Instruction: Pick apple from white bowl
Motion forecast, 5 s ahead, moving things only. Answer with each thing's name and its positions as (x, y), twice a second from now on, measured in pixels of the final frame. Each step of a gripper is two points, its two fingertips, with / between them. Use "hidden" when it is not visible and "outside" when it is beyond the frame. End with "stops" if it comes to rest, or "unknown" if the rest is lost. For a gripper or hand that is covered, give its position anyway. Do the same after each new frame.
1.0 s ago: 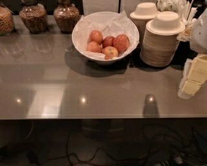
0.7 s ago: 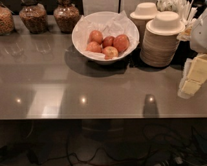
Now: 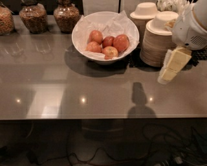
robot gripper: (162, 82)/(165, 26) (146, 70)/(148, 19) (133, 60)/(135, 13) (127, 55)/(129, 10) (126, 55)/(128, 10) (123, 52)/(125, 8) (120, 47)/(122, 11) (119, 45)/(119, 19) (121, 50)/(119, 23) (122, 53)/(119, 27) (121, 54)/(119, 31)

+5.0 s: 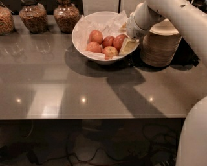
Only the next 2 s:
small dark red apple: (109, 42) (109, 42) (109, 42) (112, 44) (114, 44)
light red apple: (96, 37) (96, 37) (96, 37) (99, 40) (101, 41)

